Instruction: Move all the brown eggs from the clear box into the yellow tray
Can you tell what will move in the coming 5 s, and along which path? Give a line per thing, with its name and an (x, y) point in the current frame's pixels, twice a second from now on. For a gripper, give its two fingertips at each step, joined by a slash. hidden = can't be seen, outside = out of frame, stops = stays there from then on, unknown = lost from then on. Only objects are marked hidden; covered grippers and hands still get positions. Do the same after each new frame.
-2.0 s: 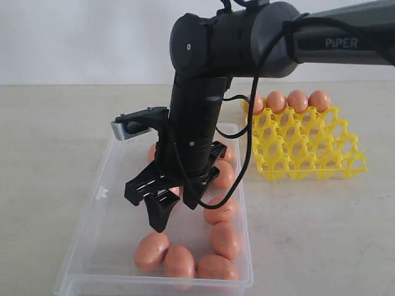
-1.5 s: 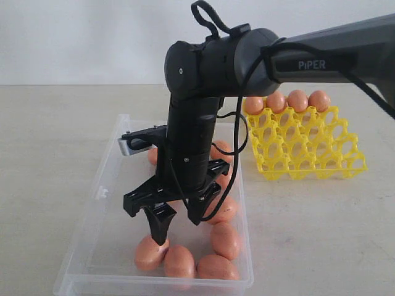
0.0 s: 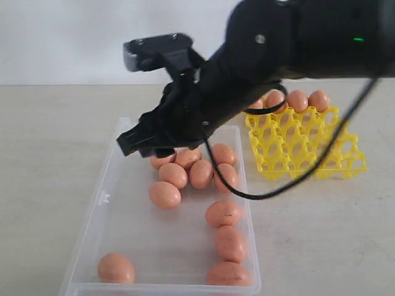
brown egg: hidden (333, 47) (262, 75) (263, 94) (262, 106) (259, 108) (256, 110) (256, 110) (256, 110) (256, 110) hidden
brown egg: (165, 194) (165, 194) (165, 194) (165, 194) (165, 194) (165, 194) (165, 194) (165, 194) (165, 194) (165, 194) (193, 165)
robot's right gripper: (145, 149)/(170, 137) (304, 53)/(323, 61) (249, 85)/(258, 83) (252, 112)/(261, 107) (253, 114)/(263, 108) (253, 107)/(265, 103) (255, 72)/(259, 70) (170, 55)/(170, 55) (175, 167)/(175, 167) (142, 203)/(149, 177) (161, 209)/(168, 184)

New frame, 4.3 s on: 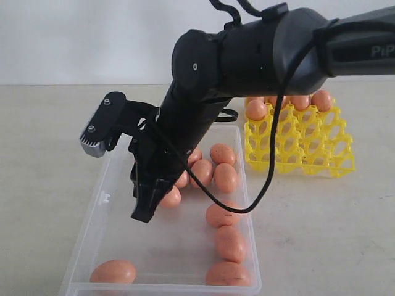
brown egg: (165, 194) (165, 194) (235, 120) (305, 46) (313, 30) (301, 70) (283, 91) (280, 103) (279, 109) stops
robot's right gripper: (139, 195)/(142, 184) (158, 201)/(165, 176) (158, 202)/(166, 180) (263, 123)/(288, 127) (304, 16)/(307, 30) (288, 70)/(298, 65) (271, 92)/(282, 86) (270, 103)/(281, 98) (270, 102)/(287, 95) (273, 48)/(282, 45) (369, 11)/(369, 11)

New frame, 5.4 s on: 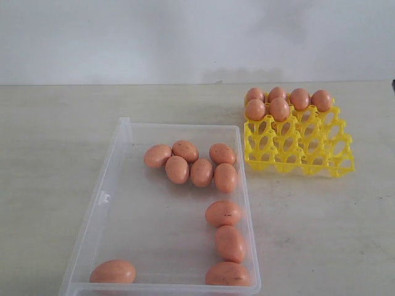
brown egg: (113, 274) (113, 274) (113, 274) (113, 274) (113, 274) (113, 274) (113, 274) (113, 271) (113, 265) (110, 257) (132, 187)
robot's right gripper: outside (245, 142)/(245, 142) (166, 186)/(166, 186) (160, 169)/(161, 149) (134, 176)/(149, 154) (143, 204)/(155, 185) (111, 247)/(113, 222) (103, 264)/(106, 239) (109, 281)/(112, 257) (105, 271)/(110, 250) (118, 212)/(132, 195)

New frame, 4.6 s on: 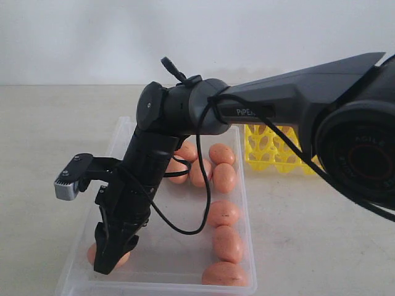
brown egg: (109, 254) (138, 171) hidden (310, 43) (313, 91) (307, 106) (305, 110) stops
robot's right gripper: (104, 271)/(110, 250) (124, 175)/(140, 161) (248, 79)/(272, 80) (303, 45)/(309, 54) (303, 90)/(316, 90) (298, 105)/(311, 105) (295, 104)/(309, 105) (302, 76)/(315, 78) (310, 90)/(310, 90) (317, 100)/(317, 100) (293, 75)/(293, 75)

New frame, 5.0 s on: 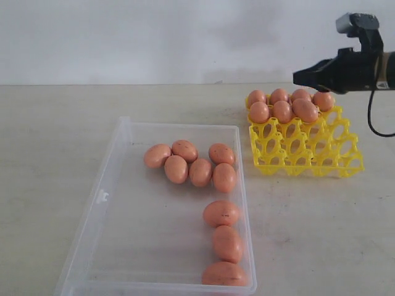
brown egg: (176, 170) (176, 170) (176, 170) (176, 170) (187, 163) (251, 127) (314, 91) (359, 69) (338, 100) (338, 107) (329, 111)
brown egg: (158, 156) (158, 156) (158, 156) (157, 155) (153, 152) (157, 158) (161, 165) (167, 172) (175, 180) (168, 187) (162, 194)
brown egg: (185, 151) (185, 151) (185, 151) (185, 151) hidden hidden hidden (195, 155) (195, 154) (196, 149) (195, 151)
robot's right gripper: (293, 75)/(293, 75) (157, 103)/(157, 103) (167, 132)/(173, 129) (155, 169)/(179, 156) (161, 180)/(180, 171) (145, 137)/(167, 131) (307, 40)/(320, 59) (345, 68)/(355, 75) (325, 98)/(337, 101) (326, 102)/(339, 106) (318, 98)/(336, 104)

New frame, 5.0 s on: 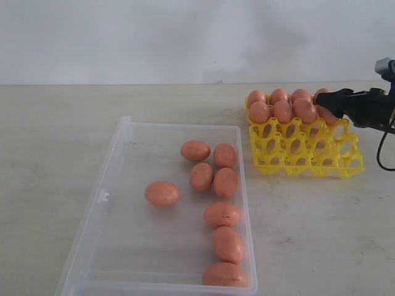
robot's right gripper: (318, 98)/(336, 104) (322, 78)/(338, 87) (325, 87)/(326, 87) (331, 114)/(331, 114) (315, 72)/(315, 72) outside (240, 106)/(240, 106) (189, 174)/(189, 174) (153, 186)/(151, 160) (154, 198)/(154, 170) (153, 206)/(159, 179)

